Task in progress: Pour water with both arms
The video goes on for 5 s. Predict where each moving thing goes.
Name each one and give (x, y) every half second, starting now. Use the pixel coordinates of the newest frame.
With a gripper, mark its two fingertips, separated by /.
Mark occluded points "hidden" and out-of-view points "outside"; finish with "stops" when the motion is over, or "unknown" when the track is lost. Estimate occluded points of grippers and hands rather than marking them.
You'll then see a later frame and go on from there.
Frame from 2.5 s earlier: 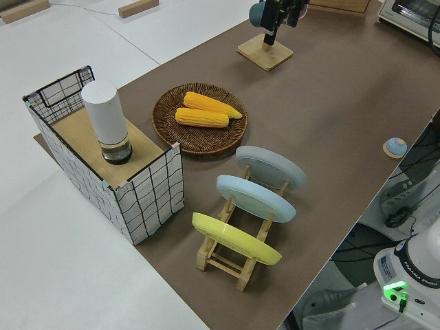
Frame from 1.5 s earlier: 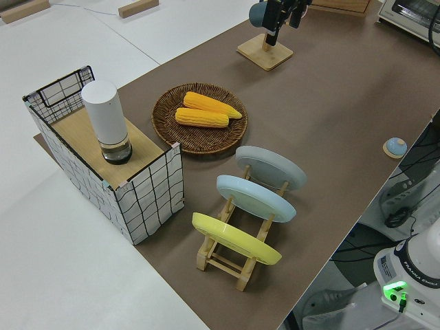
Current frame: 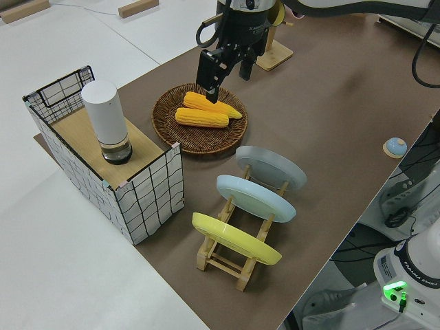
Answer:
robot's left gripper: (237, 84)/(207, 105) (218, 96)/(186, 119) (188, 101)/(154, 125) (163, 123)/(126, 150) (149, 126)/(115, 153) (135, 123)/(99, 150) (128, 121)/(94, 147) (128, 122)/(94, 147) (128, 118)/(94, 143) (126, 116)/(95, 139) (119, 120)/(96, 137)
robot's right gripper: outside (364, 7)/(356, 16) (343, 14)/(336, 25) (324, 12)/(318, 24) outside/(307, 9) outside/(301, 8) outside/(298, 2) outside outside stops

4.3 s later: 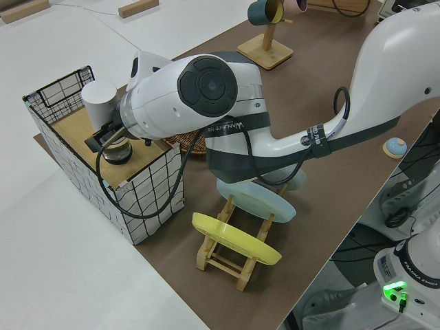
white and clear water bottle: (108, 122) (108, 122) (108, 121) (106, 117) (108, 102) (109, 88) (132, 67) (160, 46) (197, 47) (225, 56) (247, 70)
pink mug: (294, 3) (294, 2) (294, 2) hidden hidden hidden hidden (364, 24) (363, 52) (347, 78) (322, 100)
robot's left gripper: (127, 116)/(94, 140) (119, 120)/(97, 137) (119, 120)/(96, 137) (116, 118)/(93, 135) (112, 108)/(89, 126) (119, 89)/(96, 108) (133, 67)/(112, 85) (164, 51)/(146, 67) (208, 48)/(193, 63) (237, 52)/(225, 66) (253, 70)/(242, 84)
robot's right gripper: outside outside outside outside outside outside outside (371, 12)/(371, 13) (376, 43)/(375, 44) (362, 82)/(361, 83) (333, 95)/(331, 95)

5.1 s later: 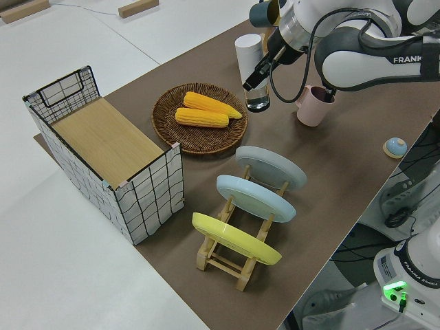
white and clear water bottle: (253, 74) (264, 77) (266, 81) (281, 83) (299, 85) (316, 89) (334, 97) (344, 104) (344, 108) (344, 111) (345, 112)
robot's left gripper: (257, 74)/(245, 87) (270, 79)/(259, 92) (270, 82)/(259, 94) (279, 84)/(268, 95) (302, 89)/(291, 99) (324, 91)/(313, 102) (344, 100)/(333, 110) (350, 108)/(339, 118) (351, 113)/(340, 123) stops
robot's right gripper: (328, 99)/(327, 99) (325, 102)/(321, 103) (329, 89)/(310, 87) (343, 53)/(320, 47) (366, 10)/(347, 7) outside outside outside outside outside outside

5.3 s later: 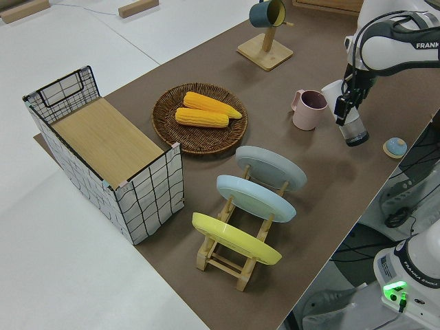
white and clear water bottle: (345, 113) (345, 112) (345, 111) (339, 106) (328, 106) (317, 108) (302, 107) (261, 86) (220, 64) (187, 65) (157, 73)
robot's left gripper: (350, 115)/(340, 124) (350, 115)/(340, 124) (350, 113)/(340, 123) (344, 107)/(333, 117) (342, 105)/(331, 115) (332, 111)/(322, 122) (296, 105)/(287, 118) (253, 96)/(244, 111) (222, 70)/(212, 85) (189, 64)/(176, 80) (159, 60)/(142, 77)

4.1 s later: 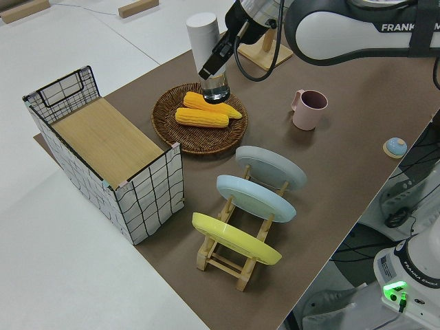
white and clear water bottle: (209, 58) (179, 67) (149, 76) (120, 85) (106, 100) (102, 108) (102, 112) stops
robot's left gripper: (214, 61)/(203, 76) (179, 67)/(165, 83) (151, 64)/(132, 82) (132, 85)/(110, 104) (116, 103)/(93, 121) (111, 108)/(87, 125) (114, 115)/(91, 131) (113, 115)/(90, 132) (114, 105)/(79, 130) (111, 101)/(75, 127) (111, 98)/(77, 125)

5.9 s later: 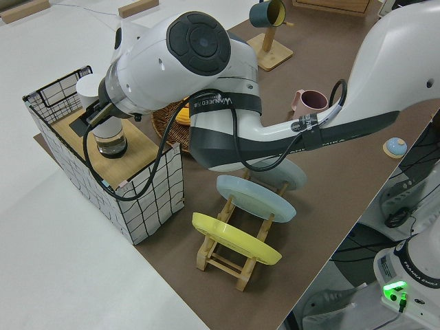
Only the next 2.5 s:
robot's left gripper: (113, 98)/(79, 125) (124, 103)/(91, 132) (142, 117)/(110, 145) (178, 102)/(148, 129) (227, 57)/(204, 81) (260, 43)/(237, 61)

